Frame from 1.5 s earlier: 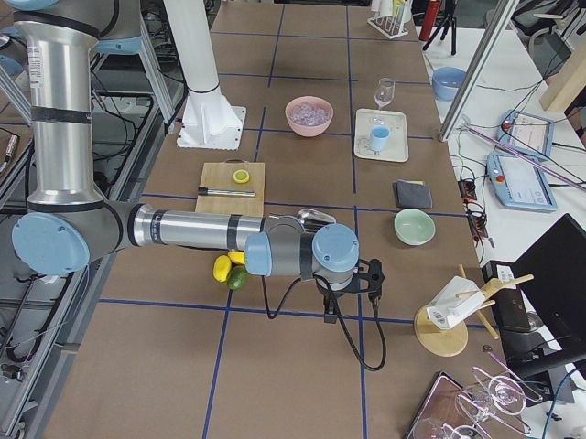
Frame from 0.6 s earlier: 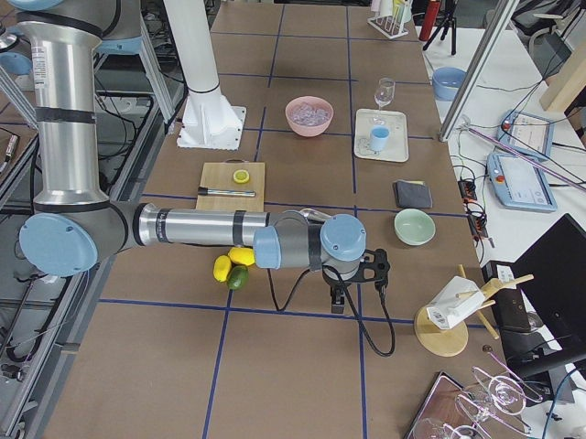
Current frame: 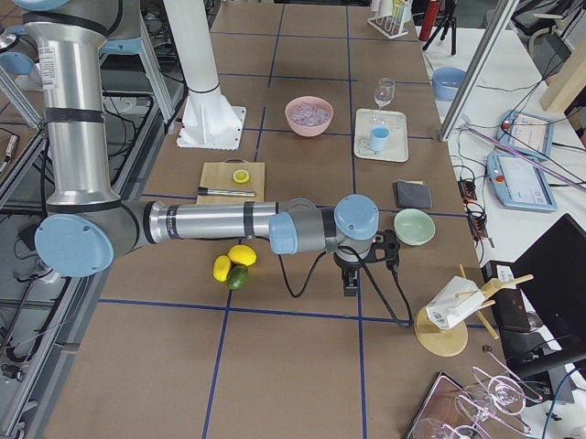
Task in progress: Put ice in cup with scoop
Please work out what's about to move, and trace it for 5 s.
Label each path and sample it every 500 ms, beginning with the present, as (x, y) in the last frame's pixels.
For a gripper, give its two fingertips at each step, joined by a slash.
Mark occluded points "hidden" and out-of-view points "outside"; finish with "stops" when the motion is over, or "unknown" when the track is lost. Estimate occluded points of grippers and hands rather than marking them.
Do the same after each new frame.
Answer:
robot's left gripper: (360, 5)/(350, 11) (358, 33)/(345, 36) (351, 52)/(336, 54) (347, 57)/(332, 59) (339, 72)/(322, 72) (334, 84)/(316, 84) stops
robot's right gripper: (352, 247)/(355, 278) (351, 223)/(354, 253) (334, 190)/(332, 215) (315, 193)/(313, 217) (307, 189)/(304, 211) (302, 188)/(298, 209) (296, 200)/(293, 219) (291, 205)/(288, 223) (288, 209)/(286, 223) (286, 210)/(284, 223) (282, 218)/(281, 226)

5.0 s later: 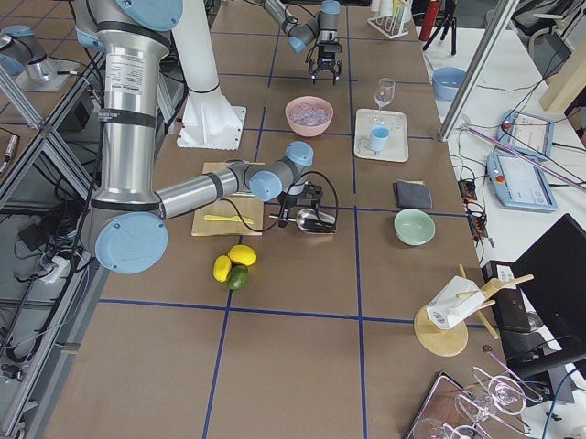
metal scoop: (310, 220) (323, 202) (335, 183) (344, 166) (350, 150) (349, 137) (335, 126) (326, 119) (324, 118) (322, 116) (320, 115)
robot's left gripper: (333, 86)/(315, 85) (333, 86)/(315, 85) (333, 86)/(315, 85) (333, 86)/(315, 85) (333, 86)/(315, 85) (333, 86)/(315, 85) (333, 86)/(315, 85) (334, 85)/(315, 84) (324, 96)/(305, 96) (316, 103)/(297, 102) (315, 104)/(296, 104)
robot's right gripper: (283, 217)/(281, 226) (282, 218)/(281, 223) (303, 187)/(302, 192) (320, 168)/(321, 173) (325, 171)/(329, 174) (335, 150)/(340, 151) (323, 135)/(328, 134) (309, 134)/(315, 133) (305, 131)/(310, 131) (309, 128)/(315, 128) (312, 126)/(317, 126)

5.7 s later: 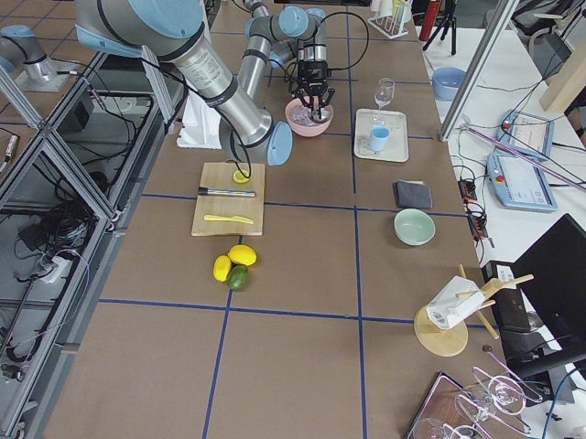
metal scoop: (320, 112) (312, 114) (311, 115) stops
robot's right gripper: (313, 120)/(319, 120) (307, 119)/(312, 119) (306, 118)/(312, 117) (306, 117)/(312, 117) (306, 118)/(311, 118) (307, 123)/(313, 122) (309, 125)/(314, 124) (309, 124)/(314, 123) (309, 127)/(314, 126) (308, 132)/(313, 131) (308, 132)/(314, 131)

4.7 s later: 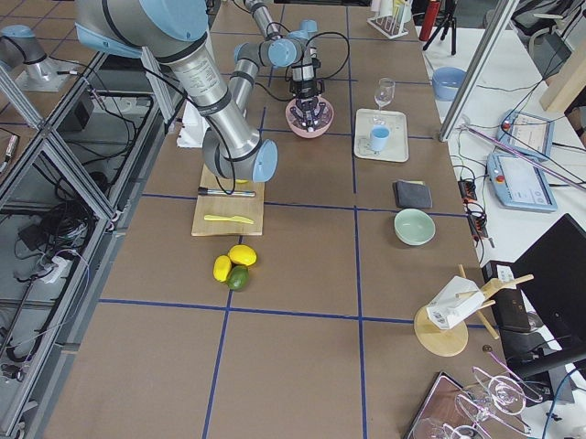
metal scoop: (309, 119) (309, 119) (309, 120) (309, 120) (310, 121) (310, 122) (311, 121) (312, 119) (313, 118) (323, 116) (338, 115)
robot's left gripper: (316, 104)/(297, 103) (317, 104)/(298, 104) (317, 103)/(299, 103) (318, 103)/(299, 103) (318, 103)/(299, 103) (319, 102)/(300, 103) (320, 102)/(300, 103) (320, 102)/(301, 102) (320, 102)/(301, 102) (325, 97)/(306, 98) (346, 75)/(328, 79)
robot's right gripper: (308, 132)/(314, 131) (308, 132)/(313, 131) (308, 132)/(314, 132) (308, 135)/(313, 134) (308, 138)/(313, 138) (309, 139)/(314, 139) (309, 142)/(314, 141) (309, 140)/(314, 139) (311, 138)/(316, 138) (317, 133)/(323, 133) (335, 130)/(340, 131)

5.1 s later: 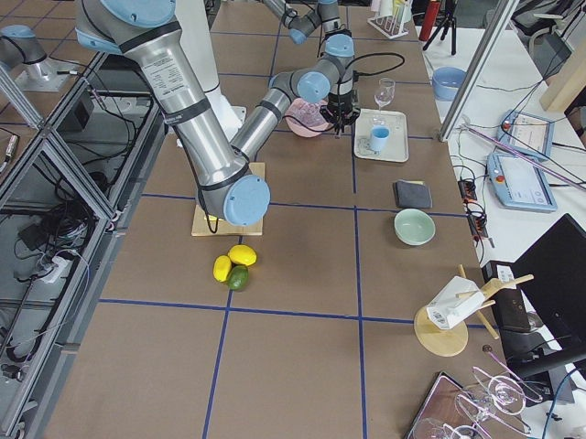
metal scoop: (341, 115) (351, 119) (361, 123) stops
robot's left gripper: (350, 69)/(333, 74) (362, 49)/(348, 57) (366, 32)/(354, 41) (369, 1)/(360, 13) outside/(356, 10) stops
robot's right gripper: (338, 131)/(344, 132) (348, 138)/(353, 140) (349, 142)/(354, 144) (343, 144)/(348, 147) (343, 134)/(348, 136) (343, 136)/(347, 138) (346, 133)/(350, 135) (344, 130)/(348, 133) (343, 129)/(347, 132) (343, 128)/(347, 131) (347, 125)/(351, 128)

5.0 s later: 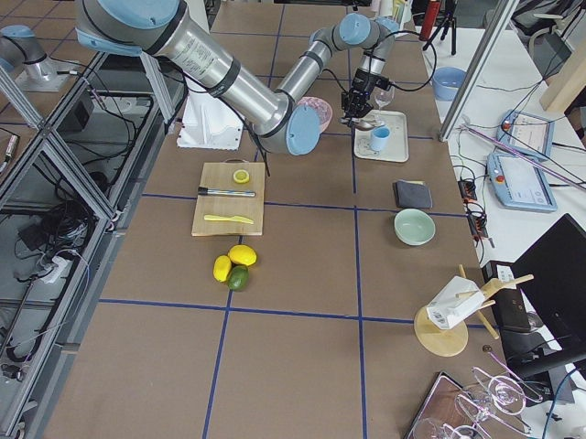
metal scoop: (363, 124) (362, 142) (361, 160) (345, 197) (330, 216) (317, 225) (306, 233) (305, 236) stops
robot's left gripper: outside/(355, 10) (362, 1)/(354, 11) (357, 2)/(350, 12) (346, 5)/(340, 15) (345, 5)/(339, 15) (346, 5)/(340, 15) (346, 6)/(340, 16) (347, 6)/(341, 16) (347, 5)/(341, 15) (343, 1)/(337, 10) outside
robot's right gripper: (346, 125)/(350, 128) (351, 137)/(355, 140) (331, 164)/(333, 168) (312, 201)/(312, 205) (293, 221)/(293, 225) (281, 225)/(281, 230) (275, 233)/(275, 237) (276, 227)/(274, 241) (292, 223)/(291, 244) (310, 247)/(317, 272) (315, 259)/(323, 287)

